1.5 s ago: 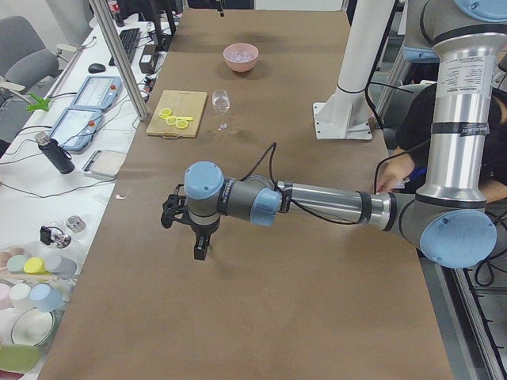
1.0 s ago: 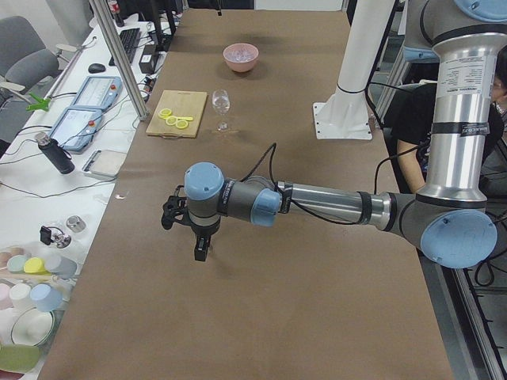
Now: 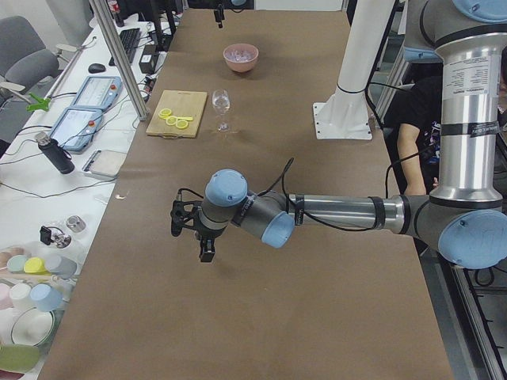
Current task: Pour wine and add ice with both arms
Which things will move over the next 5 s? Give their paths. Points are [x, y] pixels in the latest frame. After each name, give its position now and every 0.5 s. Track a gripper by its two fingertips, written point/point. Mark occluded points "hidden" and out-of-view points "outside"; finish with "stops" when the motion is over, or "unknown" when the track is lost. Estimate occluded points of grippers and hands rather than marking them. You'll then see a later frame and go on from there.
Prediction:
robot's left gripper: [203, 257]/[204, 228] [205, 258]/[203, 229] [205, 245]/[203, 219] [209, 241]/[207, 217] [207, 247]/[206, 223] [209, 245]/[210, 222] [210, 249]/[212, 227] [210, 251]/[211, 229] [206, 250]/[207, 228] [204, 252]/[205, 230] [204, 253]/[205, 232]
robot's right gripper: [222, 28]/[224, 21] [233, 39]/[235, 32] [244, 48]/[245, 40] [250, 55]/[249, 49] [249, 61]/[248, 55] stops

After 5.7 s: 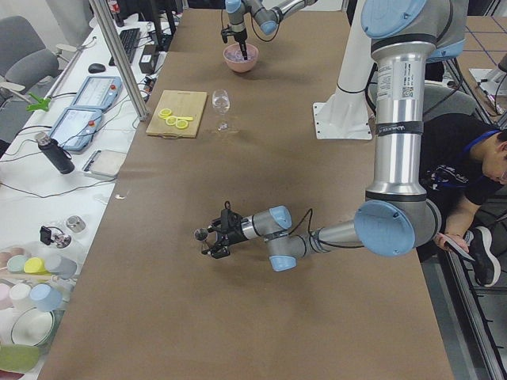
steel jigger: [203, 241] [203, 241] [203, 241] [203, 241] [203, 240] [200, 237] [198, 230] [195, 204] [196, 163] [197, 117] [211, 107]
clear ice cube: [245, 58] [244, 57] [243, 56] [241, 51] [239, 45] [236, 42] [233, 40] [231, 38] stops
robot's left gripper: [203, 253]/[204, 233] [202, 251]/[202, 235] [200, 249]/[201, 235] [200, 248]/[200, 237] [199, 249]/[199, 240] [199, 246]/[199, 240] [197, 238]/[197, 233] [192, 207]/[192, 203] [186, 166]/[187, 162] [190, 121]/[191, 118] [204, 112]/[205, 110]
robot's right gripper: [247, 61]/[246, 57] [247, 60]/[246, 57] [244, 58]/[243, 55] [242, 51]/[241, 48] [239, 46]/[239, 44] [236, 43]/[236, 40] [234, 41]/[234, 38] [233, 39]/[233, 37] stops

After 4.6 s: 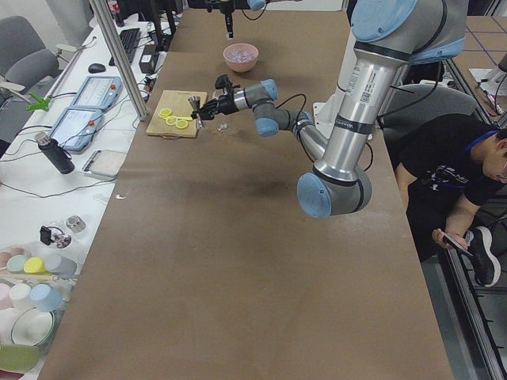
steel jigger: [197, 112] [213, 106] [218, 102] [221, 98] stops
robot's left gripper: [191, 118]/[193, 116] [206, 111]/[207, 110] [213, 111]/[214, 110] [216, 103]/[217, 103] stops

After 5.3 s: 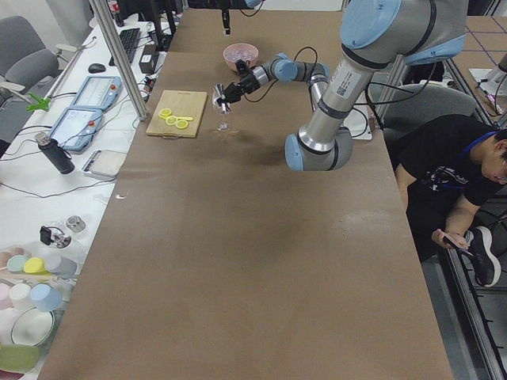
steel jigger: [222, 98] [221, 95] [221, 92] [215, 97] [204, 114] [192, 143] [180, 199] [187, 230] [192, 237] [197, 238] [198, 237]
clear ice cube: [227, 34] [227, 34] [227, 34] [226, 33] [224, 36] [224, 45] [225, 69] [216, 88] [215, 92] stops
robot's left gripper: [217, 103]/[218, 105] [217, 102]/[218, 104] [216, 97]/[217, 98] [210, 103]/[211, 103] [196, 122]/[197, 120] [180, 163]/[181, 159] [176, 210]/[177, 205] [185, 239]/[186, 233] [191, 249]/[192, 243] [196, 245]/[196, 240] [196, 244]/[197, 239]
robot's right gripper: [229, 35]/[229, 33] [228, 35]/[229, 33] [228, 35]/[228, 33] [228, 35]/[228, 33] [226, 37]/[226, 35] [227, 48]/[228, 46] [227, 73]/[228, 70] [216, 92]/[218, 89] [215, 97]/[217, 94] [216, 96]/[218, 94] [218, 92]/[220, 90]

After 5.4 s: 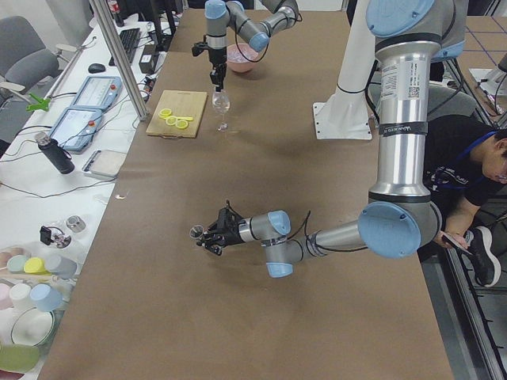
steel jigger: [199, 237] [203, 238] [208, 240] [210, 241] [209, 241] [209, 241] [209, 241] [209, 241] hidden hidden hidden
clear ice cube: [218, 91] [219, 97] [220, 104] stops
robot's left gripper: [198, 244]/[199, 239] [200, 245]/[201, 240] [200, 245]/[201, 240] [202, 251]/[205, 231] [203, 250]/[207, 228] [200, 249]/[204, 226] [191, 241]/[196, 218] [189, 243]/[195, 219] [201, 270]/[211, 247] [217, 265]/[227, 241] [215, 262]/[225, 236]
robot's right gripper: [218, 93]/[221, 91] [220, 95]/[222, 92] [219, 95]/[224, 88] [213, 84]/[218, 76] [208, 61]/[212, 54] [208, 38]/[211, 30] [214, 21]/[215, 14] [222, 14]/[222, 7] [225, 10]/[225, 4] stops

